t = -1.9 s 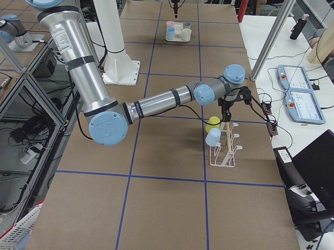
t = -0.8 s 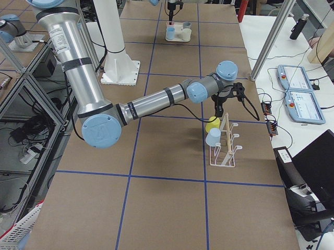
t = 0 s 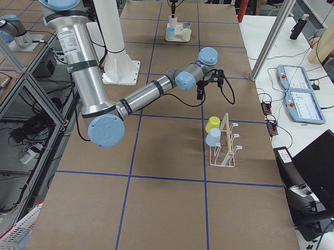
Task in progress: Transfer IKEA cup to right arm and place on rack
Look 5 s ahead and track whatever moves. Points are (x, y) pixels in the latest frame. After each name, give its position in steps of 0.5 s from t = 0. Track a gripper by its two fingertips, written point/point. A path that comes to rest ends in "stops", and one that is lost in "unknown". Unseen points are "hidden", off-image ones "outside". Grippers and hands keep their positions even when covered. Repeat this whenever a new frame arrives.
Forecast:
pink cup: (173, 21) (175, 21) (178, 22) (181, 22) (177, 18) (173, 13) (170, 11) (169, 12) (168, 13) (168, 14) (170, 17)
robot's left gripper: (172, 19)/(172, 19) (179, 12)/(179, 12) (184, 16)/(184, 16) (179, 22)/(179, 21) (176, 19)/(176, 19) (167, 15)/(168, 14) (166, 15)/(167, 15) (165, 16)/(165, 15) (163, 18)/(163, 17) (163, 19)/(163, 18) (162, 22)/(171, 14)
robot's right gripper: (200, 85)/(199, 99) (194, 73)/(192, 87) (189, 56)/(185, 70) (182, 42)/(179, 57) (176, 34)/(173, 48) (172, 27)/(170, 41) (169, 15)/(169, 29) (168, 12)/(167, 26) (168, 12)/(168, 26) (169, 14)/(168, 24) (171, 16)/(170, 26)

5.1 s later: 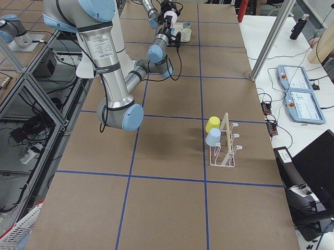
pink cup: (170, 18) hidden hidden hidden (212, 122) (215, 133) (216, 136) (218, 139) (218, 142) (217, 144) (217, 146)
robot's left gripper: (164, 23)/(173, 13) (174, 29)/(183, 19) (182, 33)/(187, 26) (185, 29)/(188, 26) (188, 26)/(190, 23) stops
robot's right gripper: (172, 20)/(172, 30) (190, 46)/(190, 58) (207, 71)/(208, 83) (211, 93)/(213, 105) (214, 112)/(217, 124) (218, 125)/(222, 136) (221, 128)/(225, 140) (220, 131)/(224, 142) (219, 133)/(223, 144) (218, 136)/(222, 147) (217, 136)/(221, 147)

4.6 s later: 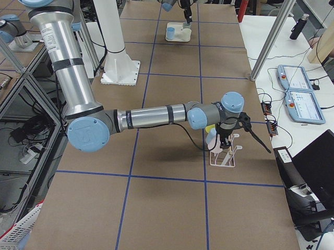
grey cup: (187, 27) (187, 27) (187, 27) (187, 27) (187, 27) (187, 27) (187, 27) (187, 27) (188, 23) (189, 20) (189, 24)
robot's left gripper: (189, 24)/(191, 22) (189, 24)/(191, 22) (190, 22)/(191, 21) (189, 16)/(189, 17) (185, 15)/(186, 18) (187, 17)/(188, 20) (188, 19)/(189, 22) (187, 22)/(187, 25) (187, 24)/(187, 24) (189, 17)/(189, 17) (193, 13)/(193, 13)
robot's right gripper: (218, 136)/(222, 147) (217, 136)/(221, 147) (217, 133)/(223, 148) (218, 132)/(223, 147) (217, 129)/(222, 144) (217, 128)/(222, 143) (217, 128)/(222, 143) (217, 128)/(222, 143) (217, 128)/(222, 143) (220, 119)/(224, 134) (220, 99)/(221, 114)

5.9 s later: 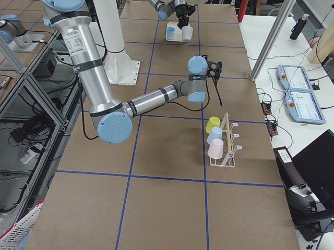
grey cup: (187, 33) (183, 30) (179, 27) (175, 24) (174, 25) (174, 26) (177, 27) (180, 28) (192, 42) (208, 61) (226, 81)
robot's left gripper: (184, 34)/(184, 34) (180, 29)/(181, 29) (173, 28)/(174, 28) (172, 30)/(172, 29) (171, 31)/(171, 31) (171, 31)/(171, 31) (169, 33)/(173, 28) (173, 31)/(183, 20) (181, 35)/(187, 25) (192, 30)/(197, 24) (199, 20)/(203, 17)
robot's right gripper: (204, 61)/(201, 76) (192, 42)/(190, 56) (184, 27)/(183, 41) (179, 23)/(178, 37) (178, 22)/(177, 36) (178, 23)/(177, 35) (178, 24)/(177, 34) (182, 25)/(181, 35) (196, 37)/(196, 48) (217, 55)/(217, 66) (234, 75)/(237, 85)

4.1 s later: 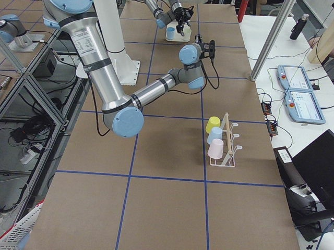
grey cup: (196, 47) (214, 67) (232, 87) (245, 104) (243, 112) (241, 120) (239, 123) (236, 124) (234, 126) stops
robot's left gripper: (184, 35)/(190, 26) (195, 26)/(200, 22) (200, 18)/(204, 16) (202, 15)/(204, 15) (201, 14)/(204, 14) (201, 14)/(204, 14) (200, 14)/(203, 14) (199, 13)/(202, 13) (198, 14)/(200, 14) (195, 16)/(198, 16) (190, 18)/(192, 20)
robot's right gripper: (202, 42)/(202, 53) (223, 60)/(224, 71) (239, 81)/(241, 92) (248, 97)/(252, 107) (246, 109)/(250, 119) (244, 113)/(248, 123) (241, 116)/(244, 126) (238, 116)/(242, 126) (235, 117)/(239, 126) (234, 113)/(239, 127) (236, 109)/(241, 122)

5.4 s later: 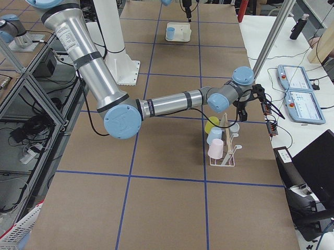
light blue cup: (170, 33) (170, 33) (170, 33) (170, 33) (170, 33) (172, 33) (176, 33) stops
robot's left gripper: (188, 18)/(189, 22) (181, 16)/(182, 21) (176, 21)/(175, 26) (172, 24)/(172, 29) (170, 26)/(169, 31) (168, 30)/(168, 31) (171, 27)/(171, 27) (177, 31)/(177, 31) (175, 36)/(175, 36) (173, 37)/(173, 37) (176, 35)/(176, 35)
robot's right gripper: (236, 106)/(241, 119) (236, 104)/(241, 119) (236, 104)/(241, 118) (236, 104)/(240, 118) (235, 104)/(240, 118) (235, 103)/(239, 117) (234, 100)/(238, 114) (225, 80)/(226, 94) (209, 54)/(208, 68) (195, 37)/(192, 52) (180, 30)/(179, 44)

